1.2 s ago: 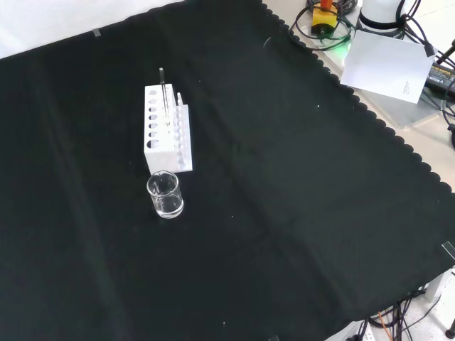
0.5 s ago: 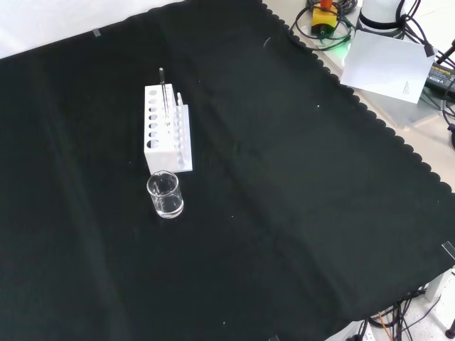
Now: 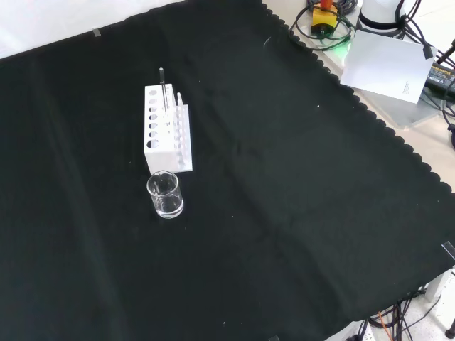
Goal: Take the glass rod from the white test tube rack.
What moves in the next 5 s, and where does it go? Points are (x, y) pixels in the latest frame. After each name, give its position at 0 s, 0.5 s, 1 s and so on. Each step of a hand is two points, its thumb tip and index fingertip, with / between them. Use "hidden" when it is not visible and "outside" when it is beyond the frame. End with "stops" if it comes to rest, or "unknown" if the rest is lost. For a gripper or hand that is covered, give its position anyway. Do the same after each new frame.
white five-fingered robot hand: outside outside outside (194, 6)/(140, 3) (182, 23)/(129, 16) (180, 34)/(129, 31) (182, 55)/(135, 54) (182, 70)/(139, 72) (178, 78)/(148, 80) (175, 81)/(154, 83) (170, 81)/(157, 82)

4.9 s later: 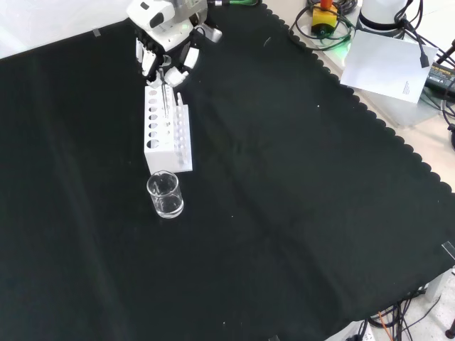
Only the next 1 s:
clear glass rod: (165, 102) (164, 94) (159, 67)
white five-fingered robot hand: (170, 82)/(156, 83) (171, 77)/(159, 76) (170, 44)/(158, 42)

